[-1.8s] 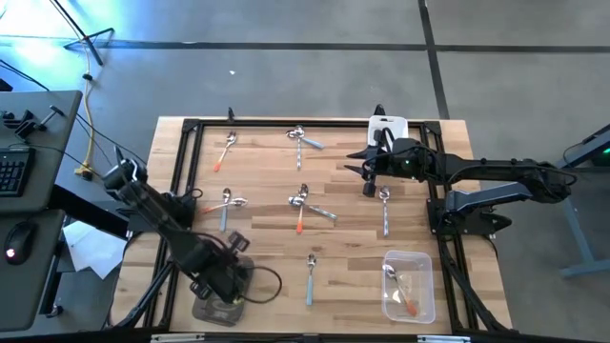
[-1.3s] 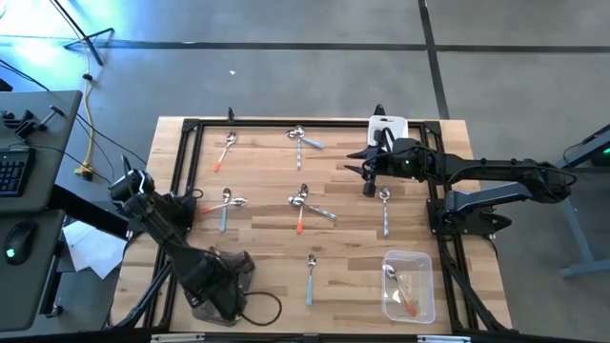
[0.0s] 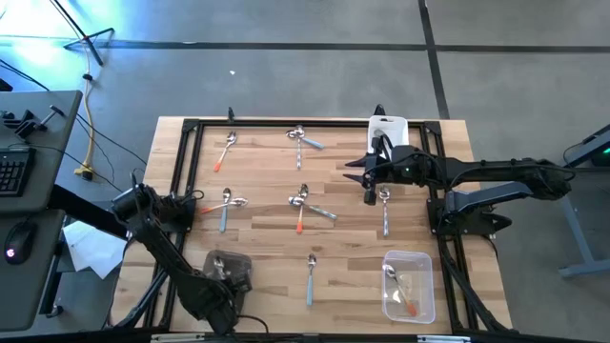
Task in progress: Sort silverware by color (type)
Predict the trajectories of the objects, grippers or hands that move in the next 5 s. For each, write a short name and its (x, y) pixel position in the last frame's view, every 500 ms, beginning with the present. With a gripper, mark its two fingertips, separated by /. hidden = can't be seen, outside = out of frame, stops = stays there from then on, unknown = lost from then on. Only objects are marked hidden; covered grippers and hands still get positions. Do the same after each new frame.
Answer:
robot's left gripper: (228, 291)/(227, 291) (233, 285)/(225, 289) (237, 258)/(237, 259) (258, 257)/(258, 257) (250, 249)/(250, 249) (259, 257)/(259, 257) (252, 253)/(252, 253) (270, 238)/(270, 238) (281, 212)/(281, 212) (273, 191)/(273, 191) (267, 191)/(267, 191)
robot's right gripper: (343, 174)/(344, 166) (343, 174)/(344, 166) (344, 174)/(345, 166) (344, 175)/(345, 167) (344, 175)/(345, 167) (344, 175)/(345, 167) (344, 175)/(345, 167) (341, 176)/(343, 168) (331, 185)/(333, 178) (314, 206)/(319, 193) (312, 214)/(317, 203)

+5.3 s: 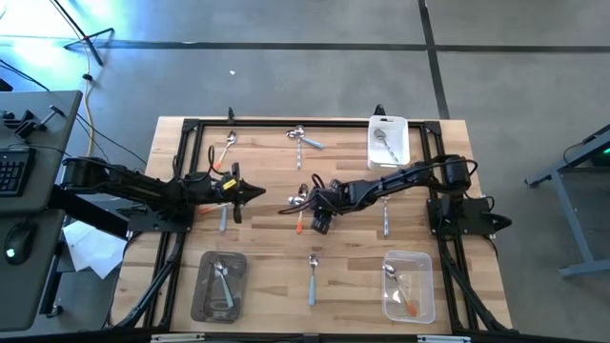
patterned-handled spoon: (313, 208) (313, 207) (331, 191) (361, 165) (391, 139) (393, 140) (393, 143) stops
robot's left gripper: (266, 191)/(266, 191) (266, 191)/(266, 191) (266, 192)/(266, 192) (266, 192)/(266, 192) (266, 192)/(266, 192) (266, 192)/(266, 192) (266, 192)/(266, 192) (266, 193)/(266, 193) (262, 207)/(262, 207) (246, 202)/(246, 208) (235, 194)/(234, 204)
robot's right gripper: (316, 213)/(319, 205) (318, 212)/(318, 211) (330, 201)/(330, 200) (378, 152)/(379, 151) (391, 143)/(393, 143) (395, 145)/(396, 145) (390, 149)/(392, 149) (382, 133)/(388, 132) (346, 148)/(347, 147) (339, 163)/(339, 163) (339, 163)/(339, 163)

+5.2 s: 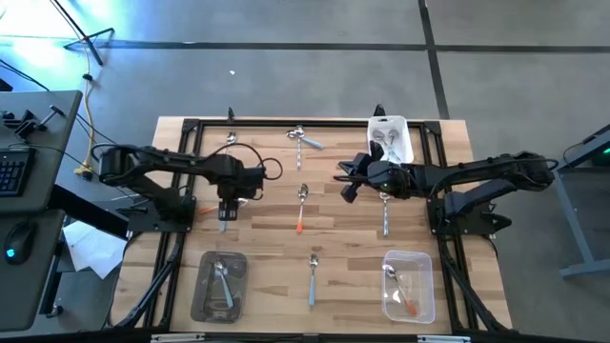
orange-handled spoon: (224, 205) (224, 205) (224, 205) (227, 199) (245, 192) (280, 172) (295, 168) (298, 167) (304, 164) (334, 172) (364, 221)
robot's left gripper: (230, 195)/(230, 205) (233, 196)/(233, 206) (231, 199)/(231, 204) (230, 200)/(230, 201) (251, 199)/(251, 199) (294, 174)/(294, 174) (298, 163)/(298, 163) (298, 159)/(298, 160) (298, 160)/(299, 163) (283, 158)/(286, 166) (270, 160)/(272, 168)
robot's right gripper: (339, 164)/(339, 164) (339, 166)/(339, 166) (339, 166)/(339, 165) (339, 165)/(339, 165) (340, 171)/(340, 171) (315, 185)/(315, 185) (300, 182)/(308, 172) (300, 171)/(305, 166) (305, 165)/(305, 165) (339, 195)/(340, 195) (378, 284)/(378, 284)

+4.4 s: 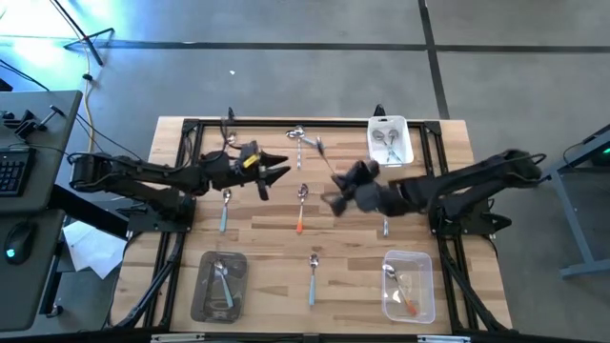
orange-handled spoon: (328, 162) (358, 211) (388, 260) (403, 280) (400, 283) (399, 285) (398, 289) (395, 292) stops
robot's left gripper: (288, 158)/(290, 166) (271, 160)/(273, 168) (270, 166)/(270, 174) (271, 179)/(270, 188) (271, 186)/(270, 195) (272, 187)/(270, 196) (272, 188)/(271, 197) (272, 193)/(272, 197) (269, 204)/(269, 204) (265, 207)/(265, 207) (263, 207)/(263, 207)
robot's right gripper: (333, 178)/(333, 178) (369, 271)/(369, 271) (395, 296)/(395, 296) (417, 296)/(417, 296) (408, 296)/(408, 296) (406, 296)/(411, 294) (416, 281)/(421, 279) (385, 222)/(385, 222) (344, 199)/(344, 199) (330, 173)/(332, 170) (316, 147)/(320, 140)

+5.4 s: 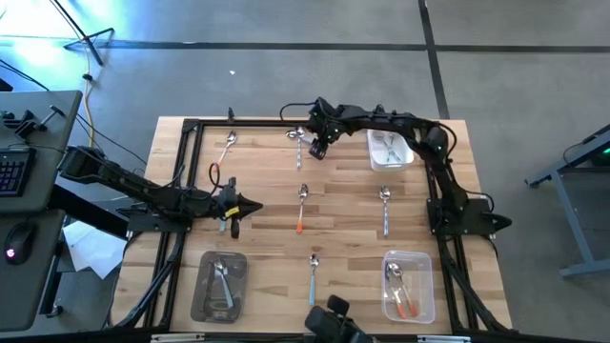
blue-handled spoon: (305, 139) (308, 138) (300, 142) (292, 163) (288, 199) (280, 210) (281, 218) (268, 212) (255, 213) (242, 239) (228, 265)
robot's left gripper: (263, 206)/(263, 206) (264, 205)/(264, 205) (264, 211)/(264, 211) (263, 217)/(263, 217) (263, 213)/(262, 218) (281, 209)/(277, 223) (287, 216)/(282, 227) (284, 217)/(283, 219) (260, 223)/(260, 223) (223, 271)/(223, 272) (224, 285)/(224, 285)
robot's right gripper: (314, 147)/(318, 141) (320, 147)/(321, 145) (317, 150)/(318, 148) (283, 173)/(283, 171) (292, 206)/(291, 204) (284, 219)/(283, 217) (285, 224)/(284, 221) (283, 220)/(282, 216) (284, 202)/(283, 191) (287, 197)/(286, 189) (287, 197)/(286, 189)

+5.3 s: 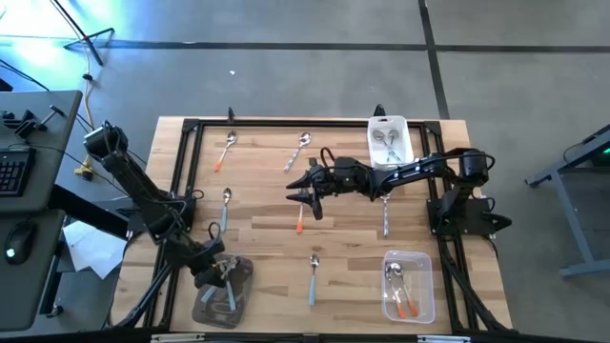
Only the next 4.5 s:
blue-handled spoon: (219, 280) (224, 288) (233, 292) (237, 293) stops
robot's left gripper: (224, 286)/(224, 286) (222, 286)/(223, 289) (216, 286)/(216, 290) (242, 271)/(242, 274) (254, 268)/(254, 268) (246, 261)/(246, 261) (245, 253)/(245, 253) (250, 242)/(250, 242) (248, 239)/(248, 239) (251, 229)/(251, 229)
robot's right gripper: (287, 197)/(286, 189) (287, 197)/(287, 189) (287, 198)/(286, 190) (286, 199)/(286, 192) (286, 196)/(286, 195) (289, 195)/(289, 194) (325, 195)/(326, 194) (378, 201)/(386, 198) (382, 209)/(390, 207) (379, 208)/(379, 208)

